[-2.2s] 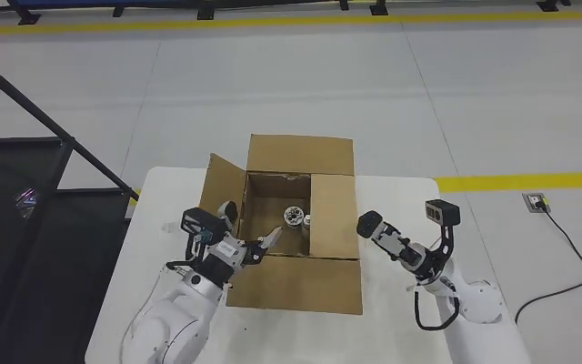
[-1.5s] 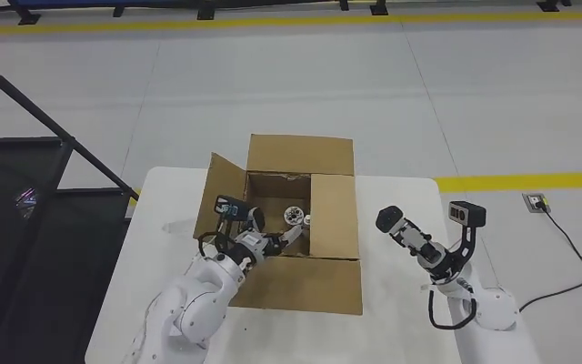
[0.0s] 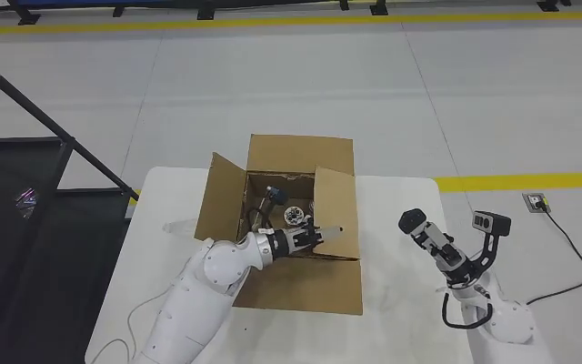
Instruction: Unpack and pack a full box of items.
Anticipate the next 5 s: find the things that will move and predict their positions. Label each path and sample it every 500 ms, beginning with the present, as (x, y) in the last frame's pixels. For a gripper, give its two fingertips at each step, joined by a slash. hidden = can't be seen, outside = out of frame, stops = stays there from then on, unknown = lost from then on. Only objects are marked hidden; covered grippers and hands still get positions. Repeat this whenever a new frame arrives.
small clear bottle: (308, 227) hidden hidden hidden hidden (308, 227) (308, 227) (308, 227) (308, 227) (332, 212) (361, 194)
robot's left gripper: (318, 225)/(342, 229) (350, 220)/(383, 233) (370, 226)/(409, 238) (374, 224)/(414, 235) (344, 188)/(381, 200) (236, 192)/(261, 199) (189, 223)/(200, 228) (191, 223)/(202, 228) (183, 228)/(192, 233) (183, 227)/(192, 232) (192, 225)/(201, 229)
robot's right gripper: (430, 227)/(405, 214) (471, 234)/(438, 217) (508, 251)/(467, 236) (507, 251)/(467, 236) (430, 239)/(429, 215) (308, 227)/(346, 200) (289, 239)/(329, 215) (293, 236)/(319, 223) (288, 235)/(324, 218) (300, 227)/(313, 222) (305, 218)/(318, 213)

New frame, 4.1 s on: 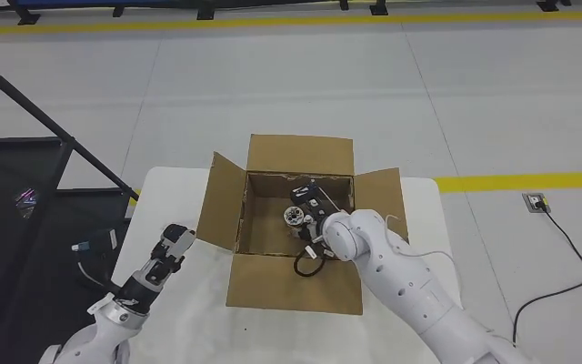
small clear bottle: (308, 227) (338, 209) (367, 191) (394, 181) (411, 205) (429, 228) stops
dark spray can: (312, 210) (312, 210) (312, 210) (312, 210) (312, 210) (312, 210) (312, 210) (312, 210) (312, 210) (309, 209) (317, 194)
robot's left gripper: (183, 228)/(192, 234) (184, 227)/(193, 232) (195, 224)/(203, 229) (207, 221)/(215, 227) (208, 217)/(215, 222) (205, 216)/(211, 220) (202, 217)/(207, 221) (192, 223)/(195, 228) stops
robot's right gripper: (290, 234)/(323, 218) (301, 225)/(313, 220) (310, 212)/(324, 206) (411, 174)/(429, 174) (432, 215)/(446, 217) (424, 225)/(439, 228) (423, 198)/(475, 207) (299, 215)/(347, 192) (286, 218)/(329, 202) (300, 208)/(313, 203) (309, 189)/(322, 184)

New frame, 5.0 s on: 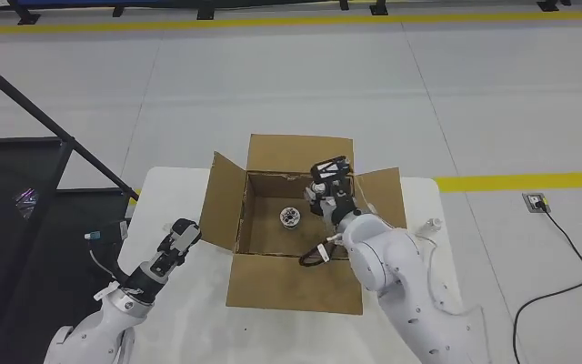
dark spray can: (317, 194) (358, 219) (398, 243) (431, 263) (433, 263) (435, 263) (436, 263) (436, 263) (436, 263) (436, 263) hidden
round metal cylinder with holes: (290, 217) (290, 217) (290, 217) (290, 217) (290, 217) (290, 217) (290, 217) (290, 217) (279, 209) (283, 201) (372, 213)
robot's left gripper: (192, 223)/(195, 228) (192, 223)/(195, 228) (192, 223)/(195, 228) (192, 223)/(195, 228) (192, 223)/(195, 228) (192, 223)/(195, 228) (170, 229)/(175, 229) (155, 242)/(156, 241) (158, 240)/(159, 238) (171, 230)/(173, 230) (181, 226)/(184, 226)
robot's right gripper: (309, 189)/(322, 184) (417, 201)/(434, 201) (439, 248)/(453, 251) (427, 256)/(440, 260) (414, 242)/(458, 256) (339, 212)/(401, 199) (268, 229)/(314, 209) (268, 225)/(308, 209) (274, 213)/(290, 207) (261, 202)/(279, 196) (349, 210)/(372, 206)

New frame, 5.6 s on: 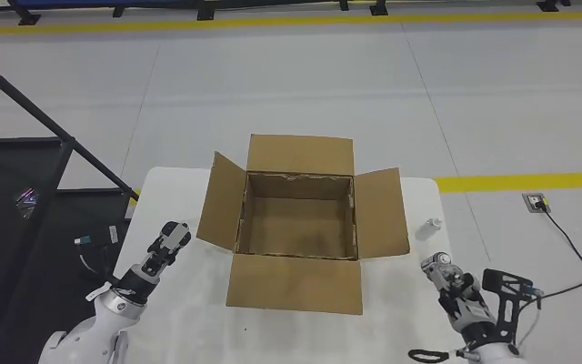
round metal cylinder with holes: (439, 271) (411, 287) (405, 283) stops
robot's left gripper: (181, 226)/(184, 226) (181, 226)/(184, 226) (181, 226)/(184, 226) (181, 226)/(184, 226) (181, 226)/(184, 226) (168, 229)/(172, 226) (164, 230)/(168, 225) (163, 231)/(167, 226) (169, 234)/(173, 231) stops
robot's right gripper: (436, 270)/(457, 276) (404, 282)/(421, 287) (395, 277)/(420, 285) (394, 270)/(424, 279) (395, 235)/(445, 239) (368, 191)/(419, 195) (359, 194)/(405, 199) (348, 196)/(393, 199) (360, 196)/(410, 194) (364, 200)/(417, 195) (364, 202)/(418, 196)

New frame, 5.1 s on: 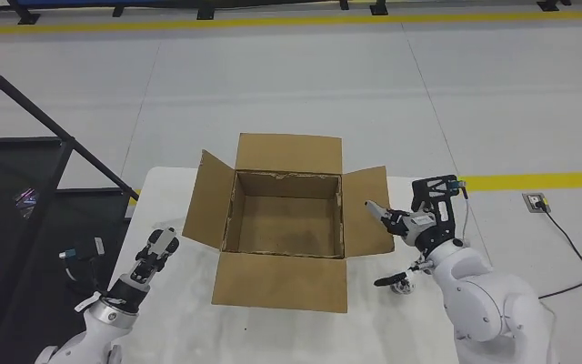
round metal cylinder with holes: (402, 283) (402, 283) (402, 283) (402, 283) (407, 274) (420, 235) (360, 216) (299, 196) (296, 197) (281, 204) (280, 219)
robot's left gripper: (168, 234)/(171, 231) (158, 234)/(156, 229) stops
robot's right gripper: (364, 205)/(420, 195) (375, 280)/(429, 250) (381, 300)/(429, 282) (381, 291)/(424, 278) (394, 277)/(413, 271) (418, 229)/(445, 222) (331, 201)/(354, 189) (289, 198)/(309, 187) (289, 198)/(309, 187) (268, 207)/(284, 194) (272, 225)/(286, 213)

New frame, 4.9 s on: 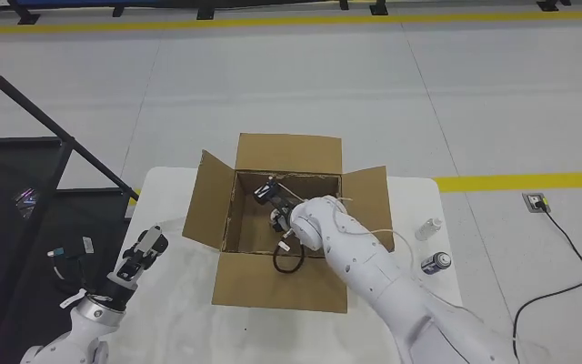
dark spray can: (436, 263) (436, 263) (436, 263) (436, 263) (436, 263) (436, 263) (435, 262) (437, 224) (419, 195) (371, 200) (323, 205)
robot's right gripper: (272, 223)/(286, 211) (264, 232)/(294, 206) (248, 214)/(281, 182) (266, 211)/(314, 176) (406, 243)/(480, 248) (423, 260)/(478, 268) (420, 255)/(457, 259) (448, 233)/(465, 234) (360, 167)/(377, 160) (294, 200)/(303, 190) (291, 213)/(311, 193)

